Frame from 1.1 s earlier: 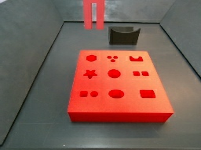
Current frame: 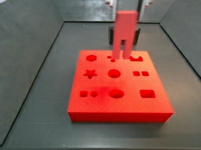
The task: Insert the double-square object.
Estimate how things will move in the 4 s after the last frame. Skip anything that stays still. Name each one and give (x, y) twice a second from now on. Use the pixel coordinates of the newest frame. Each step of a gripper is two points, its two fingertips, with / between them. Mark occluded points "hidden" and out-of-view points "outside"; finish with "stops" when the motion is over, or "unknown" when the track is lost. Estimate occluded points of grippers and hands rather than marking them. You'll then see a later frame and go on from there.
red double-square peg: (125, 34) (139, 39) (151, 45) (154, 51) (149, 55) (146, 57) (146, 58) (145, 58) (144, 59)
gripper: (135, 19)/(116, 19) (149, 25)/(131, 25) (161, 33)/(144, 34) (168, 37)/(151, 38) (158, 44)/(142, 44) (157, 46)/(141, 46) (156, 47)/(140, 47) (156, 46)/(140, 47) (153, 51)/(138, 51)

